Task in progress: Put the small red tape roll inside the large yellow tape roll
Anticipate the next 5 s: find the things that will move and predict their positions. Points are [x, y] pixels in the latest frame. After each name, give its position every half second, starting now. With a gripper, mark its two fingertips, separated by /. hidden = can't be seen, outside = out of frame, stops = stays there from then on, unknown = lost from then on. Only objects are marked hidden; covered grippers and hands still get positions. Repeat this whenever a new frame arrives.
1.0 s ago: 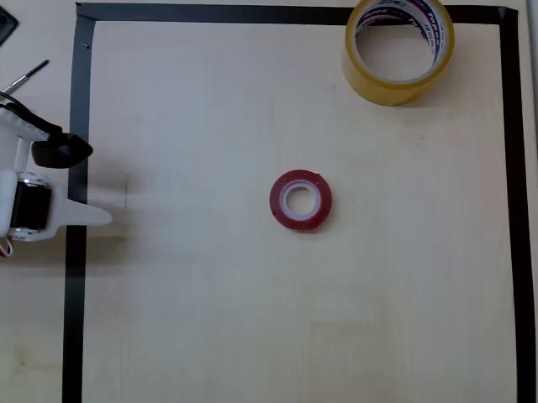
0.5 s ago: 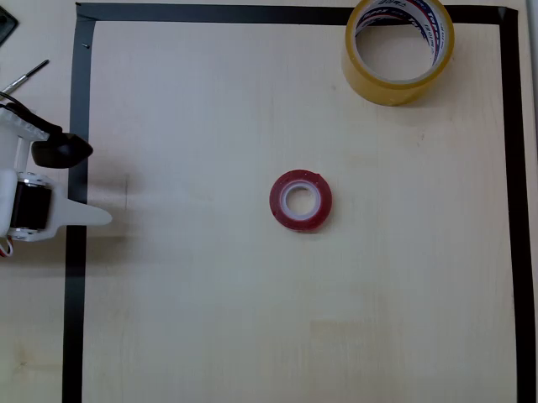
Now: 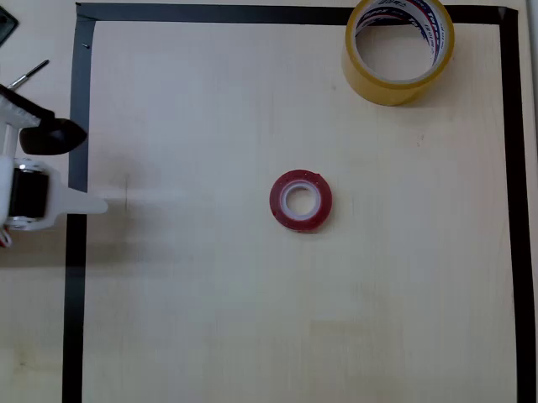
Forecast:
small red tape roll: [301, 201] [301, 201] [301, 201] [301, 201] [312, 194] [309, 188] [330, 147] [382, 59] [398, 16] [382, 35] [382, 36]
gripper: [107, 204]/[107, 204] [203, 190]/[203, 190] [238, 186]/[238, 186] [252, 187]/[286, 187] [280, 199]/[309, 200] [274, 201]/[285, 202] [303, 157]/[314, 155] [367, 63]/[377, 59] [380, 22]/[390, 17] [365, 37]/[382, 30] [295, 76]/[295, 76]

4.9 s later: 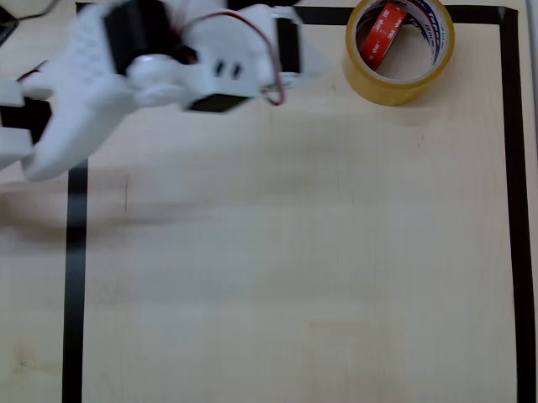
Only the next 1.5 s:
gripper: [315, 72]/[315, 72] [207, 82]/[207, 82] [130, 179]/[130, 179] [108, 194]/[108, 194]

